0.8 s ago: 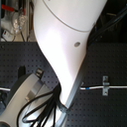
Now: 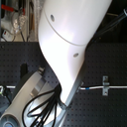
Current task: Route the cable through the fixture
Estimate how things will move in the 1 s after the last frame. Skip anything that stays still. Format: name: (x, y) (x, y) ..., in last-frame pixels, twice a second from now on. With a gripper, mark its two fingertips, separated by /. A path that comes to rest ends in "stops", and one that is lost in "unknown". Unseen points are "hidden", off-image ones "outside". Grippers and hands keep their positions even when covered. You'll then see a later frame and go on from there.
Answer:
robot gripper: (46, 86)/(46, 89) (46, 84)/(46, 87) (46, 82)/(46, 85)

